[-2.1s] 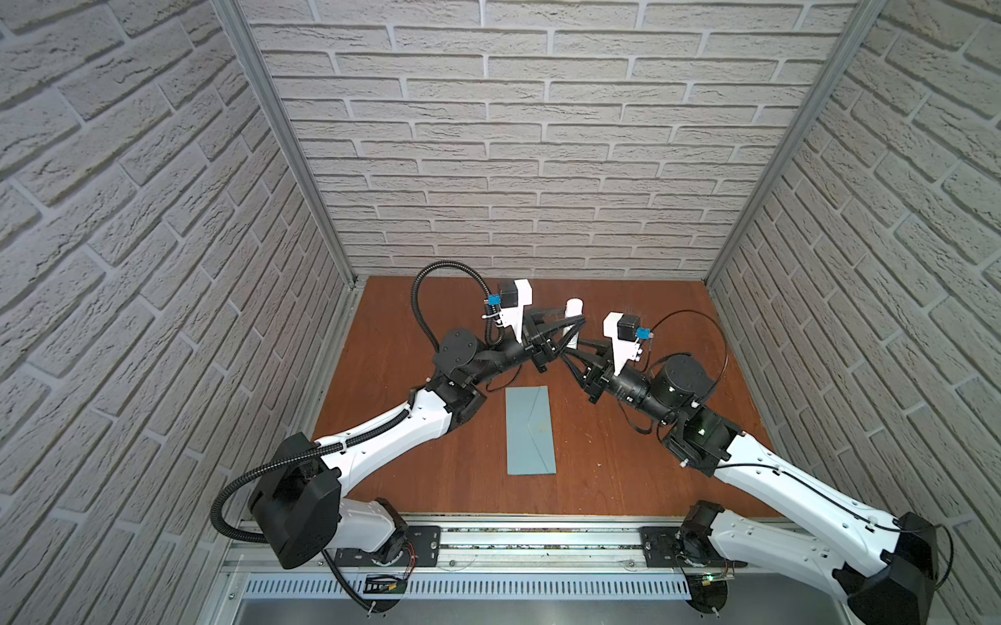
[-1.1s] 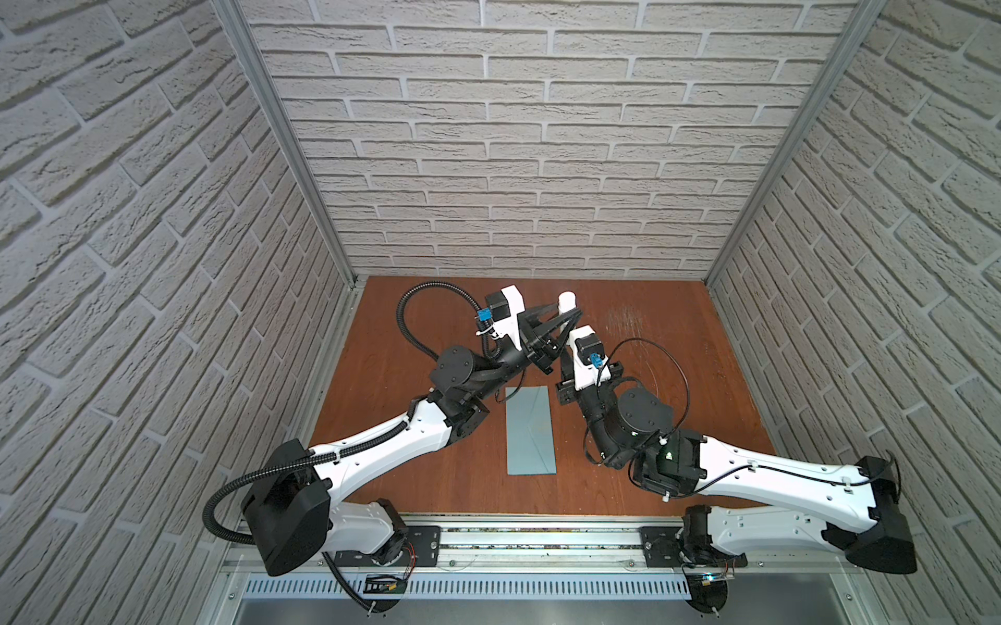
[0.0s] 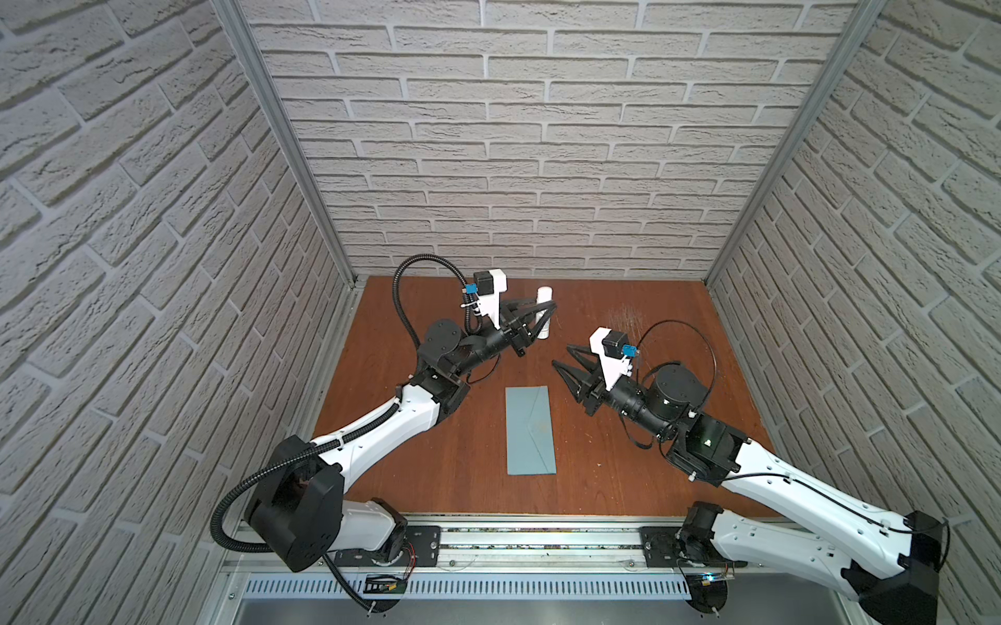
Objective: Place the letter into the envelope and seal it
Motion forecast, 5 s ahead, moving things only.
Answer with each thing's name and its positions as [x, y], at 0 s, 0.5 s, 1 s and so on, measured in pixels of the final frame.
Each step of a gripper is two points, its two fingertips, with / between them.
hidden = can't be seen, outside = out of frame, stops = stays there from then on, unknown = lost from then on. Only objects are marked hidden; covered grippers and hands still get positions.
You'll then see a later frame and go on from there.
white glue stick: [544, 312] [549, 316] [554, 319] [561, 322] [561, 322] [565, 324] [570, 328] [556, 320] [542, 312] [555, 317] [561, 317]
left gripper: [555, 306]/[549, 303] [560, 311]/[555, 307] [564, 316]/[560, 310] [571, 319]/[568, 312] [571, 319]/[568, 312] [575, 321]/[570, 316] [583, 326]/[576, 322] [569, 315]/[561, 311] [553, 306]/[548, 302] [565, 312]/[560, 306] [570, 312]/[567, 308]
right gripper: [552, 362]/[569, 348] [555, 356]/[568, 342] [556, 350]/[566, 336] [549, 350]/[563, 336] [551, 347]/[565, 337] [554, 349]/[569, 341] [561, 353]/[575, 346] [563, 353]/[579, 345] [563, 351]/[580, 339] [554, 341]/[565, 327] [551, 343]/[565, 333]

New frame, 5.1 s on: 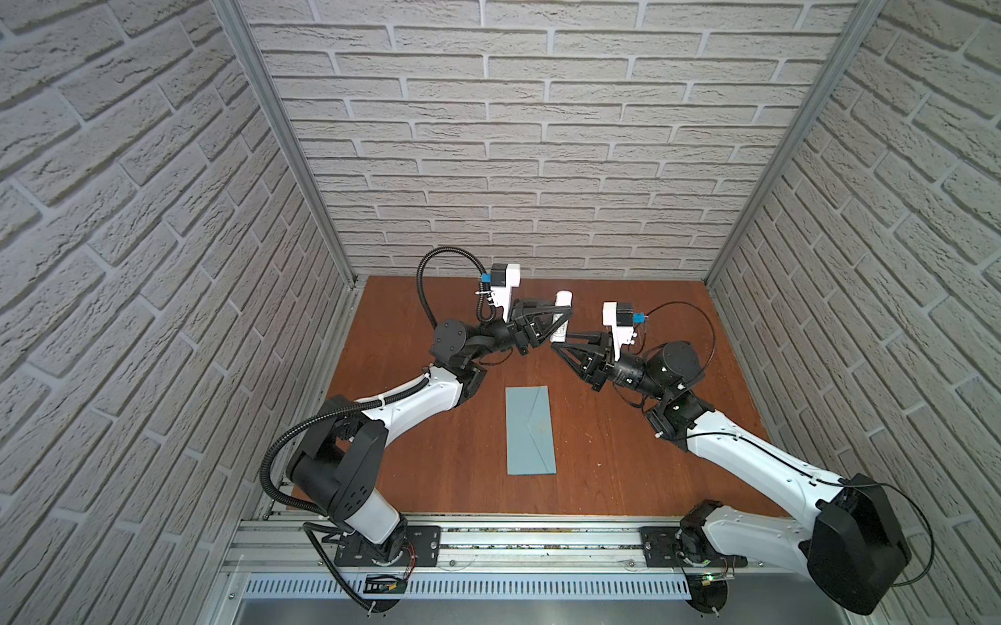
white glue stick: [561, 317] [561, 317] [569, 322] [566, 321] [551, 321] [553, 336] [555, 352] [548, 324] [542, 297] [552, 299] [555, 301]
left gripper: [571, 312]/[568, 308] [572, 312]/[568, 308] [581, 317]/[575, 314] [579, 316]/[573, 312] [564, 317]/[557, 313] [568, 338]/[561, 328] [571, 359]/[564, 343] [563, 326]/[553, 316] [554, 291]/[547, 287] [563, 292]/[558, 288] [567, 293]/[560, 290]
right gripper: [551, 344]/[565, 334] [552, 342]/[566, 334] [559, 349]/[573, 341] [563, 351]/[576, 346] [569, 356]/[583, 351] [588, 351]/[602, 346] [608, 347]/[621, 342] [603, 350]/[616, 344] [580, 350]/[593, 340] [561, 335]/[570, 324] [557, 323]/[565, 312]

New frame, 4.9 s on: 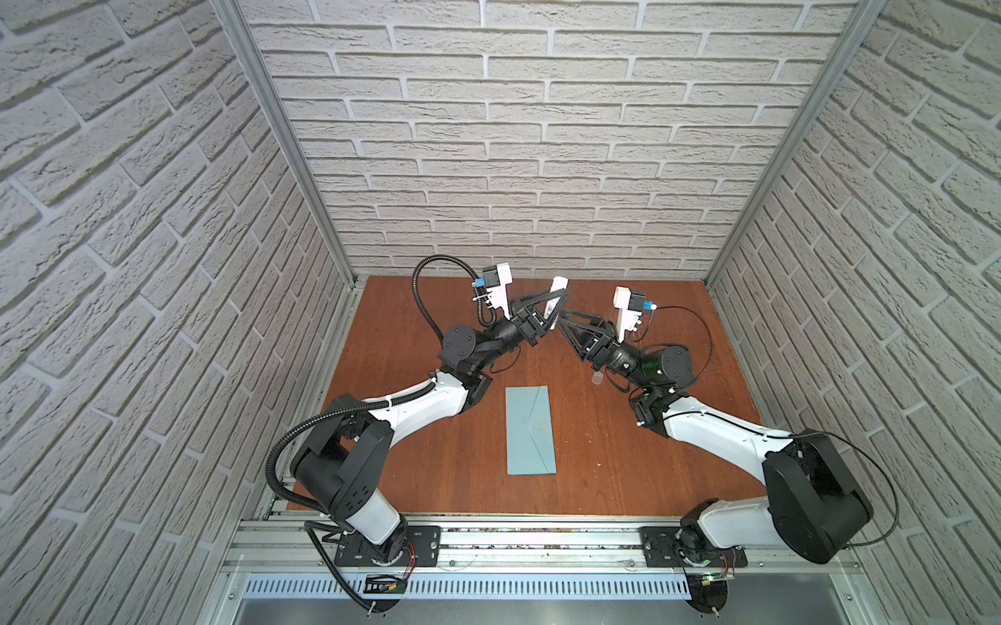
white glue stick: [555, 302] [557, 295] [558, 294] [568, 321] [551, 398] [546, 418] [548, 440] [556, 466] [564, 494] [571, 517] [572, 517]
left gripper: [566, 294]/[560, 291] [569, 289]/[563, 286] [571, 291]/[565, 286] [575, 301]/[569, 296] [564, 310]/[560, 302] [523, 337]/[531, 320] [497, 358]/[511, 336] [513, 404]/[524, 383] [548, 469]/[555, 452] [576, 523]/[579, 507] [572, 527]/[574, 510]
right gripper: [557, 323]/[565, 312] [555, 320]/[565, 312] [555, 320]/[565, 312] [555, 330]/[564, 322] [555, 340]/[565, 332] [561, 359]/[574, 349] [555, 393]/[569, 382] [570, 398]/[580, 387] [605, 380]/[608, 367] [634, 366]/[631, 352] [636, 366]/[633, 352]

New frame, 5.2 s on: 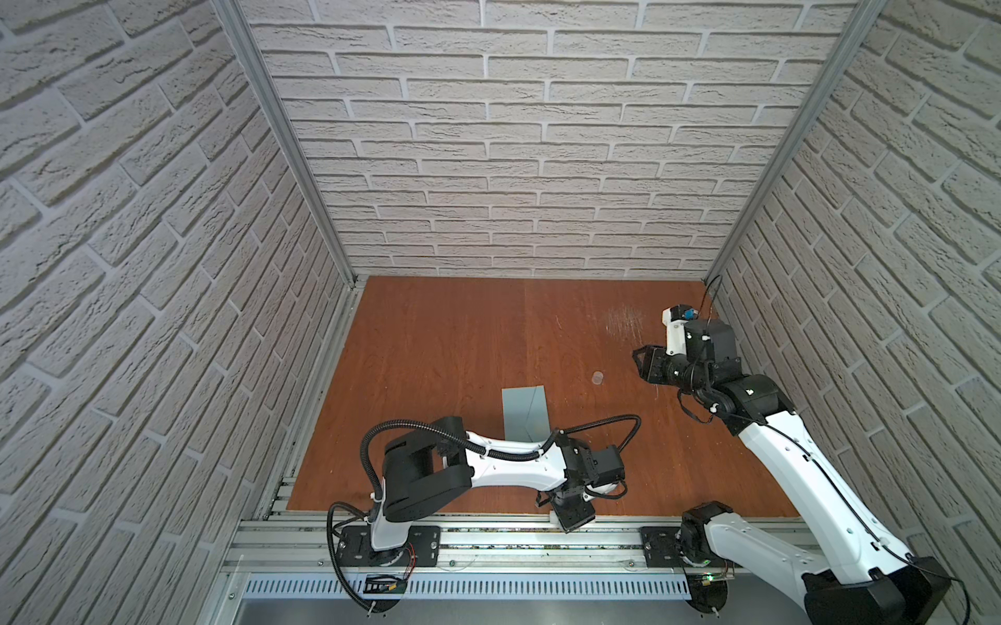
white glue stick: [572, 517] [572, 517] [572, 517] [557, 459] [541, 402] [540, 385] stops
small clear cap: [597, 378] [597, 378] [597, 378] [597, 378] [597, 378] [597, 378] [597, 378] [597, 378] [597, 378] [595, 352] [583, 356]
left gripper: [571, 528]/[572, 511] [571, 524]/[572, 512] [571, 523]/[572, 512] [559, 466]/[554, 455] [547, 409]/[536, 398] [548, 391]/[536, 382] stops
right gripper: [637, 366]/[633, 352] [637, 366]/[633, 352] [637, 366]/[633, 352] [628, 362]/[628, 349] [619, 358]/[623, 347] [599, 366]/[607, 359] [590, 374]/[604, 372] [588, 377]/[605, 376] [591, 377]/[603, 377] [591, 353]/[598, 348] [581, 357]/[583, 350]

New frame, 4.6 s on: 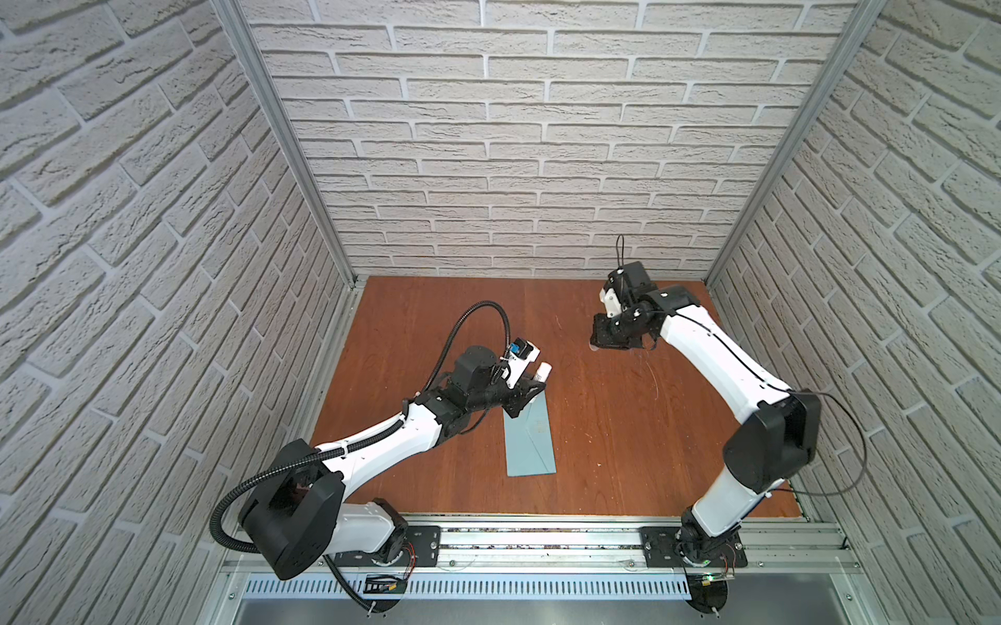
small clear cap: [594, 345] [580, 358] [567, 369] [563, 369] [559, 370] [556, 371] [557, 375] [556, 375] [554, 374] [549, 373] hidden
left gripper: [544, 387]/[532, 378] [545, 388]/[533, 378] [546, 389]/[534, 378] [547, 390]/[535, 379] [548, 391]/[536, 380] [549, 392]/[537, 382] [551, 394]/[540, 383] [551, 394]/[540, 383] [549, 393]/[538, 382] [543, 391]/[532, 380] [513, 404]/[501, 397]
right gripper: [591, 347]/[597, 341] [578, 360]/[579, 353] [567, 370]/[564, 363] [564, 371]/[560, 363] [561, 371]/[557, 364] [559, 373]/[554, 365] [561, 377]/[555, 369] [560, 377]/[554, 369] [560, 375]/[552, 366] [569, 345]/[563, 336] [585, 361]/[580, 351]

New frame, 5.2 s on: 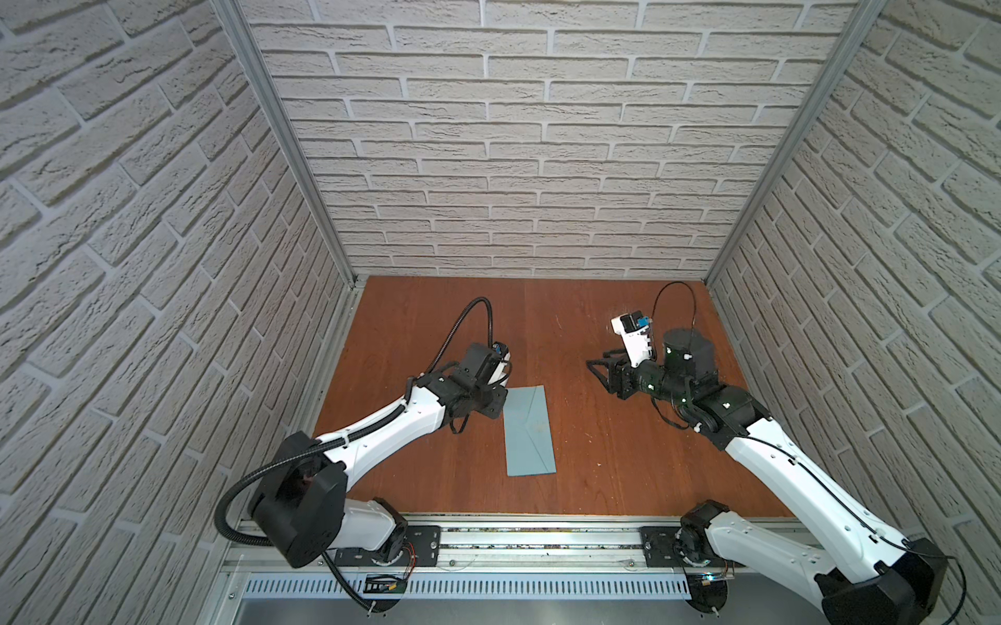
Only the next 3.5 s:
left gripper: [499, 411]/[486, 406] [483, 420]/[469, 417] [480, 423]/[465, 420] [487, 394]/[470, 392] [463, 374]/[448, 371] [433, 377]/[419, 372] [413, 386]/[402, 380] [413, 377]/[404, 367]
right gripper: [593, 373]/[586, 362] [593, 377]/[586, 366] [594, 377]/[588, 366] [602, 373]/[596, 360] [621, 373]/[618, 359] [633, 381]/[633, 369] [633, 386]/[633, 373] [623, 387]/[624, 373]

